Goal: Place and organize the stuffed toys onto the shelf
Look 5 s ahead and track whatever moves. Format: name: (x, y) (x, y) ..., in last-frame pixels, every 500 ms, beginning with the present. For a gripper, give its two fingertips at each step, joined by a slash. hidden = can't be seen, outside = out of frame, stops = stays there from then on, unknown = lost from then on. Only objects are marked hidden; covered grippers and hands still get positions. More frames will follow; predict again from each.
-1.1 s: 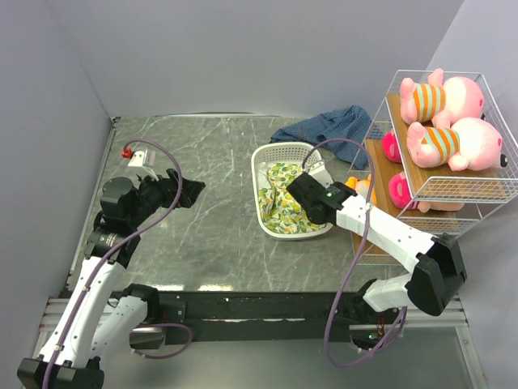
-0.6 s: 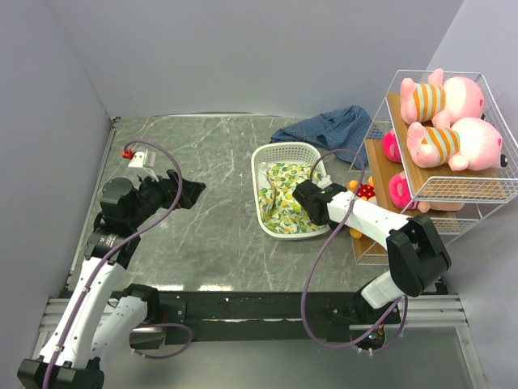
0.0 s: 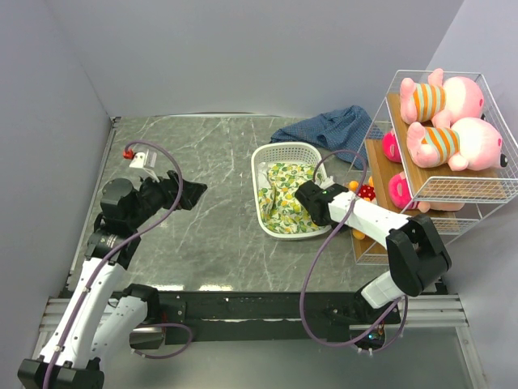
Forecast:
orange plush toy in red polka-dot dress: (367, 218) (374, 221) (380, 225) stops
robot's left gripper: (184, 182)/(205, 185) (185, 182)/(206, 185) (185, 182)/(206, 185) (184, 181)/(205, 185) (184, 182)/(205, 185) (184, 182)/(205, 184) (184, 182)/(205, 184) (184, 181)/(205, 183) (183, 170)/(204, 176) (182, 180)/(202, 189) (184, 179)/(203, 187)
robot's right gripper: (360, 224)/(360, 224) (361, 233)/(368, 229) (364, 233)/(374, 226) (355, 229)/(370, 219) (353, 229)/(367, 218) (357, 225)/(370, 217) (358, 224)/(371, 217) (345, 206)/(359, 200) (288, 184)/(312, 176) (283, 184)/(308, 180) (283, 184)/(307, 182)

